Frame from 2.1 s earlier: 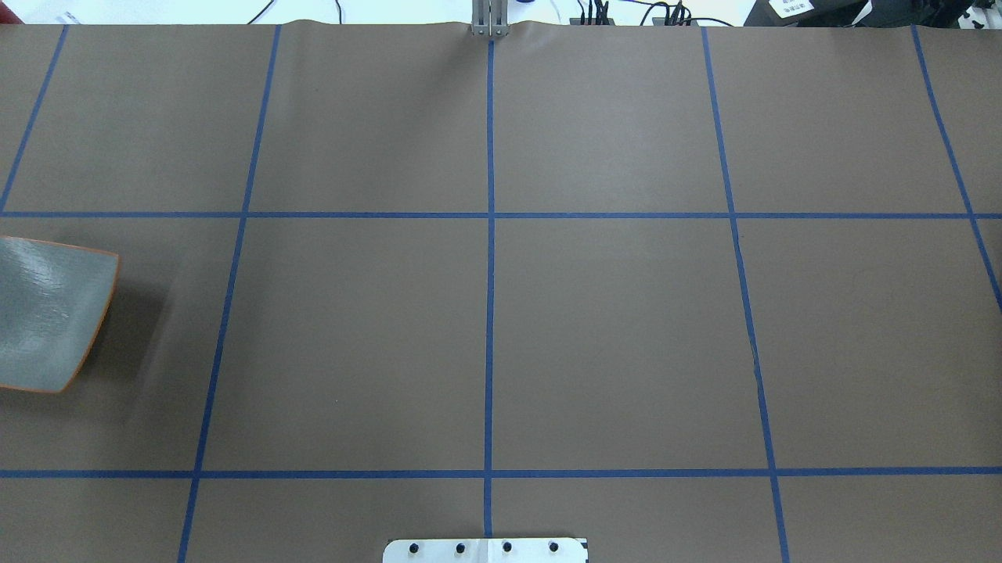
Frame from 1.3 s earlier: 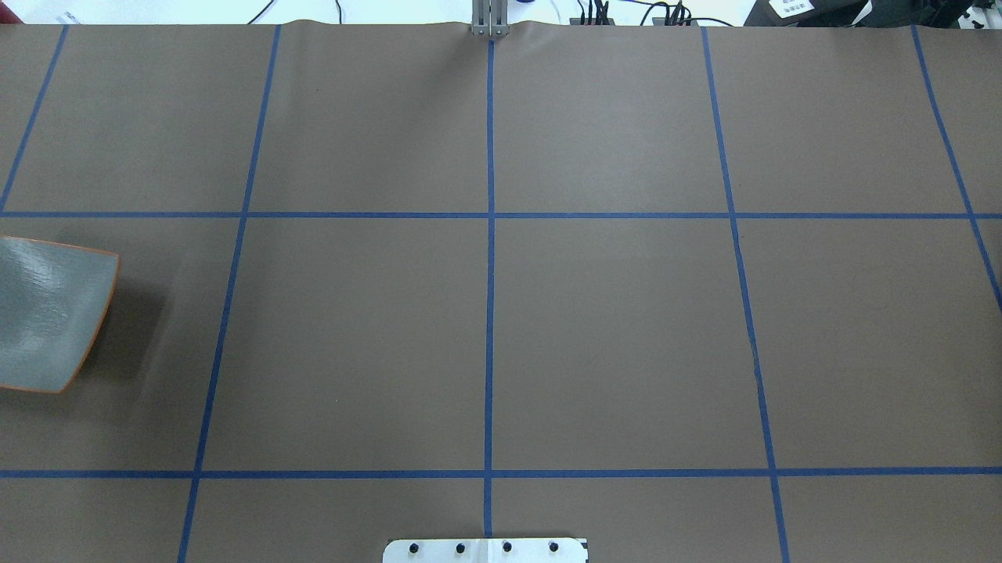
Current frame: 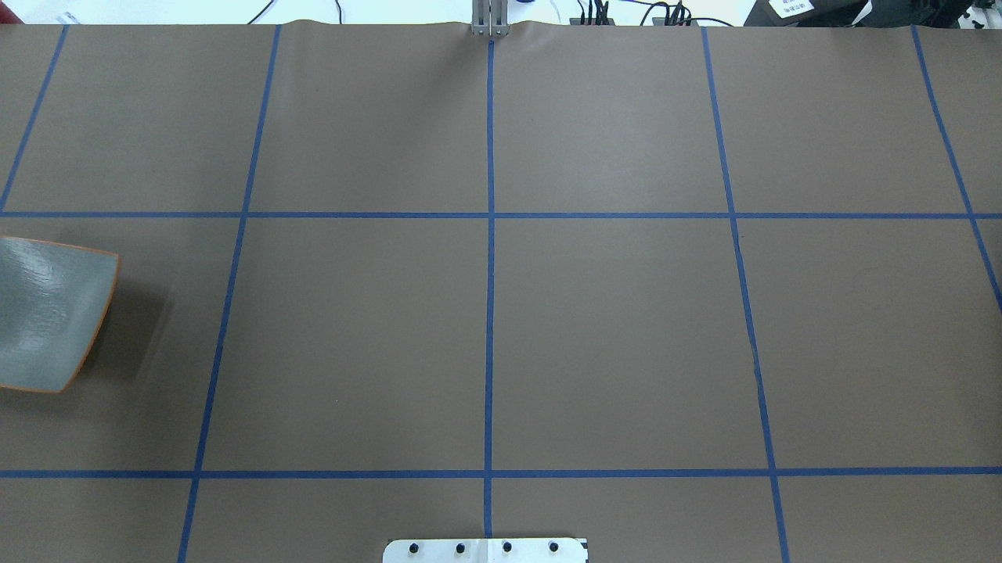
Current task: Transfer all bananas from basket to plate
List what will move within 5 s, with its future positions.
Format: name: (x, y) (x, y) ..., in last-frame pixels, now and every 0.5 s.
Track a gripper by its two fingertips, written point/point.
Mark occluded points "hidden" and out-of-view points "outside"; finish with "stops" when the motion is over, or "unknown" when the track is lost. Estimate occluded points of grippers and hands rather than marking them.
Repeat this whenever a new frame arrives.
yellow banana: hidden hidden hidden hidden (856, 112) (699, 169) (600, 214) (589, 218) (584, 224) stops
robot's left gripper: outside outside outside outside/(30, 118) (159, 138)/(212, 127) (292, 148)/(345, 126) (394, 183)/(449, 156) (454, 216)/(512, 193) (507, 224)/(568, 204) (537, 224)/(597, 205) (543, 220)/(603, 200)
robot's right gripper: outside outside outside outside (841, 155)/(865, 158) (669, 228)/(691, 228) (590, 261)/(612, 261) (579, 266)/(601, 266) (575, 272)/(597, 272) stops

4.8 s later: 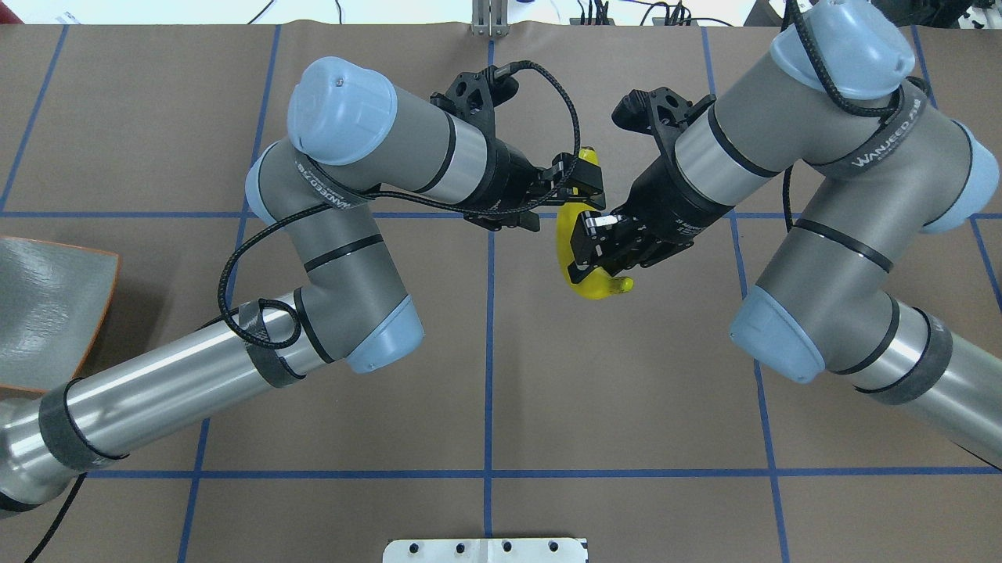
yellow banana: (584, 228) (584, 228) (584, 228) (588, 230) (596, 232) (580, 230) (557, 226) (498, 226) (329, 235) (160, 244) (81, 265)
robot's left gripper: (539, 222)/(599, 202) (547, 218)/(608, 199) (558, 220)/(607, 205) (566, 229)/(606, 217) (578, 230)/(600, 222) (575, 231)/(597, 222) (565, 232)/(586, 224) (497, 219)/(516, 212) (345, 220)/(363, 217) (164, 226)/(182, 230) (55, 257)/(75, 265)
robot's right gripper: (573, 276)/(596, 277) (574, 277)/(597, 278) (573, 277)/(596, 277) (572, 276)/(595, 277) (566, 273)/(604, 274) (565, 260)/(626, 265) (615, 222)/(674, 237) (713, 149)/(769, 176) (799, 115)/(859, 135) (850, 163)/(912, 166) (866, 185)/(928, 185)

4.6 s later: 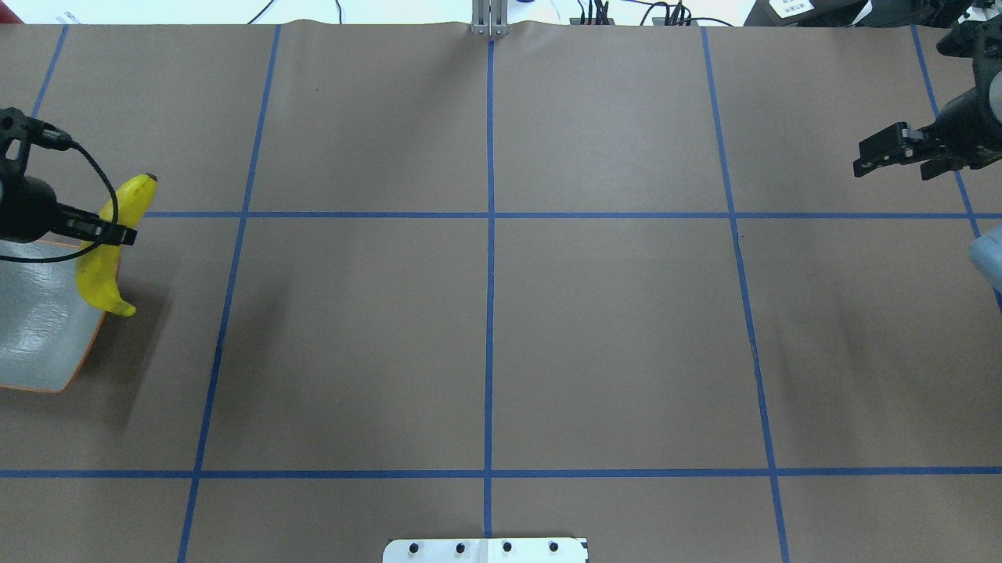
yellow banana: (113, 247) (69, 272) (27, 296) (29, 296) (41, 307) stops
robot's left gripper: (120, 230)/(139, 236) (43, 266)/(62, 275) (24, 276)/(44, 286) (8, 278)/(42, 297) outside/(28, 288) outside/(47, 221) (25, 169)/(75, 189) (38, 165)/(87, 185) stops
robot's right gripper: (856, 171)/(919, 173) (866, 187)/(928, 186) (867, 191)/(928, 190) (865, 190)/(926, 190) (877, 185)/(938, 185) (970, 183)/outside outside outside outside outside outside

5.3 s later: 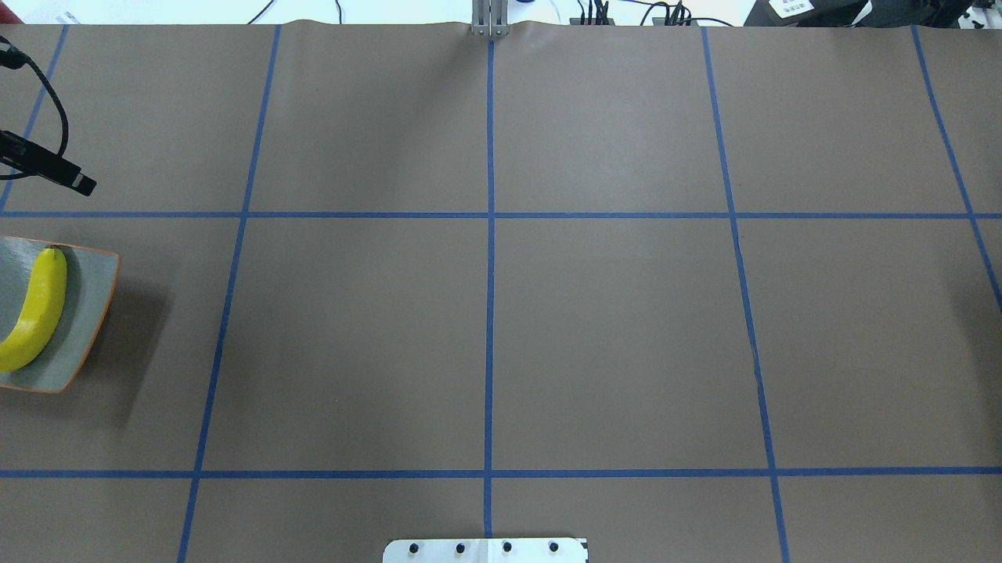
yellow banana: hidden hidden hidden hidden hidden hidden (898, 78) (718, 112) (649, 150) (583, 188) (525, 224)
robot's left gripper: (40, 168)/(89, 189) (40, 170)/(88, 190) (40, 170)/(88, 190) (40, 171)/(89, 191) (45, 174)/(93, 194) (55, 177)/(103, 196) (91, 165)/(142, 178) (167, 157)/(215, 166) (256, 171)/(297, 170) (358, 200)/(396, 192) (437, 230)/(473, 217)
robot's right gripper: outside outside outside outside outside outside (867, 132)/(894, 131) (698, 171)/(724, 173) (571, 229)/(598, 233) (519, 267)/(546, 270) (506, 285)/(533, 288)

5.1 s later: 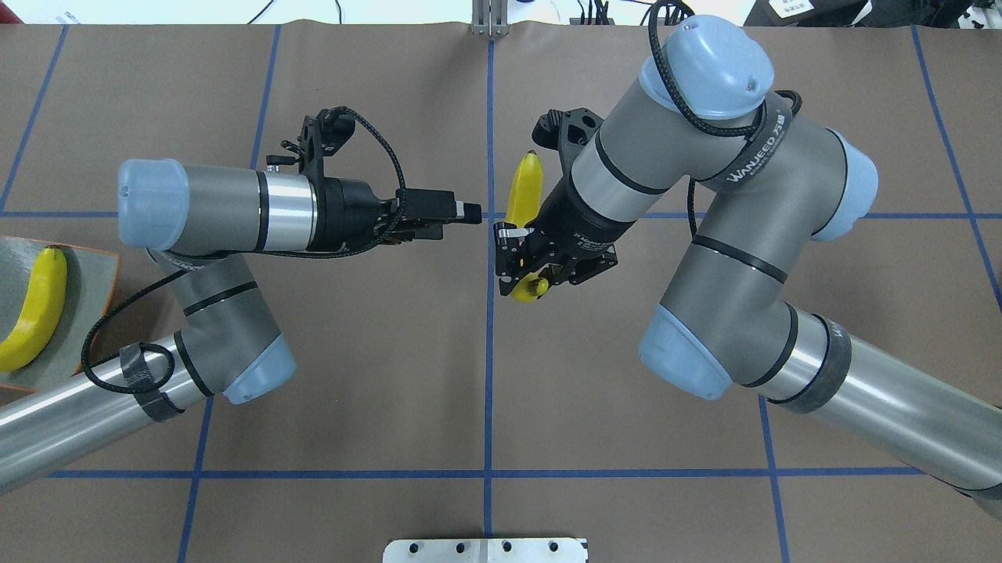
yellow banana: (523, 227) (517, 234) (515, 236) (515, 237) (514, 239) (513, 240) (513, 241) (512, 242) (501, 244) (393, 230) (267, 214)
robot's left gripper: (442, 228)/(478, 215) (466, 214)/(503, 196) (476, 221)/(515, 204) (487, 235)/(527, 218) (502, 237)/(539, 219) (512, 235)/(534, 225) (513, 235)/(531, 226) (512, 236)/(529, 227) (502, 237)/(520, 229) (444, 209)/(460, 201) (289, 183)/(303, 175)
robot's right gripper: (504, 288)/(532, 291) (497, 298)/(525, 300) (495, 299)/(523, 301) (494, 300)/(522, 302) (495, 302)/(522, 304) (494, 302)/(522, 304) (485, 299)/(535, 303) (478, 290)/(546, 299) (504, 242)/(570, 258) (570, 178)/(634, 202) (620, 135)/(682, 164)

